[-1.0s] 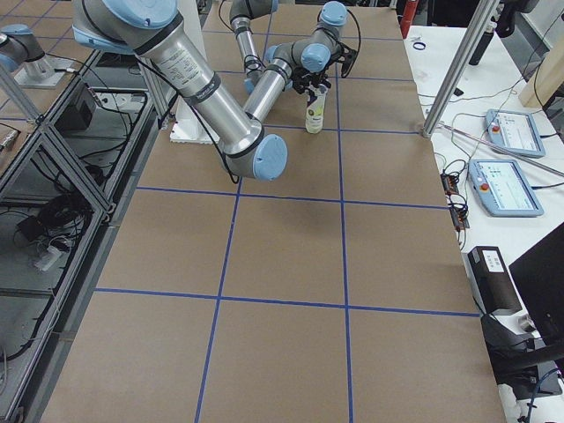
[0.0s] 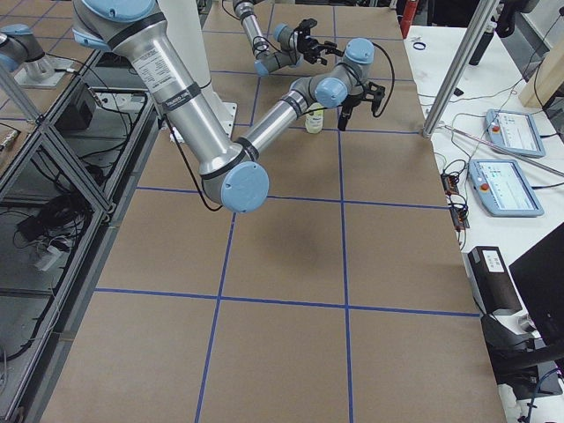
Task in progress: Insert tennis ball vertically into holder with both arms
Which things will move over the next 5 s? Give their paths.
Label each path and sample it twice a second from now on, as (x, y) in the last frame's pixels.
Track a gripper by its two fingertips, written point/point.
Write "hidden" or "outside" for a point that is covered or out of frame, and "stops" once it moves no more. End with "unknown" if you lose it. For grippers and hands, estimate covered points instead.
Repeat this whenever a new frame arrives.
robot's left gripper: (340, 57)/(326, 65) (347, 48)/(339, 55) (354, 37)/(351, 49) (355, 26)/(355, 38) (341, 16)/(343, 23) (322, 6)/(325, 12) (313, 2)/(313, 9) stops
robot's right gripper: (348, 111)/(342, 130) (358, 151)/(356, 172) (362, 176)/(364, 197) (368, 197)/(372, 219) (367, 220)/(371, 245) (362, 238)/(363, 265) (355, 251)/(355, 280) (353, 255)/(352, 284) (354, 254)/(352, 282) (356, 251)/(354, 279) (356, 247)/(355, 275)

